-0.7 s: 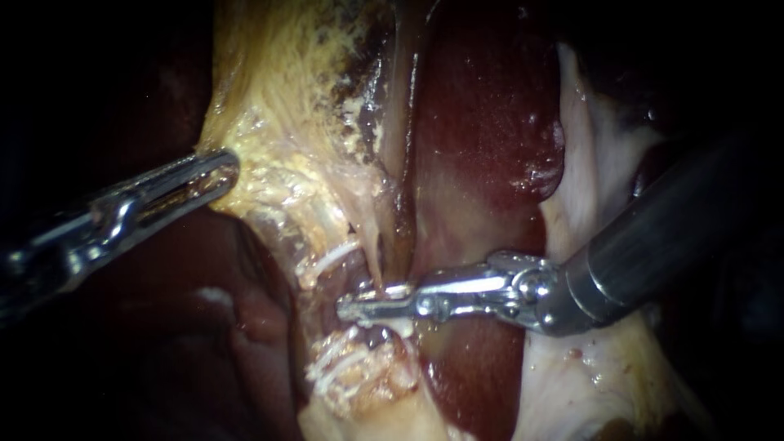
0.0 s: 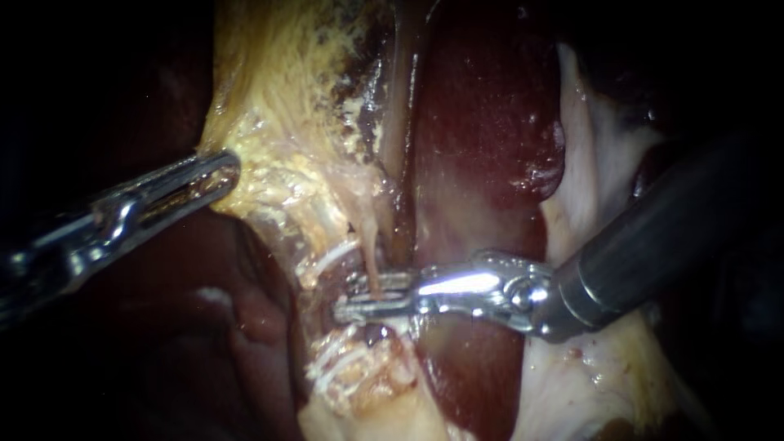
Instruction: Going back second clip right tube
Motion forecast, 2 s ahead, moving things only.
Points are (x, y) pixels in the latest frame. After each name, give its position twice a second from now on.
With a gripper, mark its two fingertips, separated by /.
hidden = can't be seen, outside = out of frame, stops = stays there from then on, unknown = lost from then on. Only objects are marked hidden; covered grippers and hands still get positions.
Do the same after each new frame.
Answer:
right gripper: (334, 315)/(339, 304) (324, 331)/(338, 295) (334, 341)/(346, 289) (403, 315)/(406, 254) (453, 286)/(453, 216)

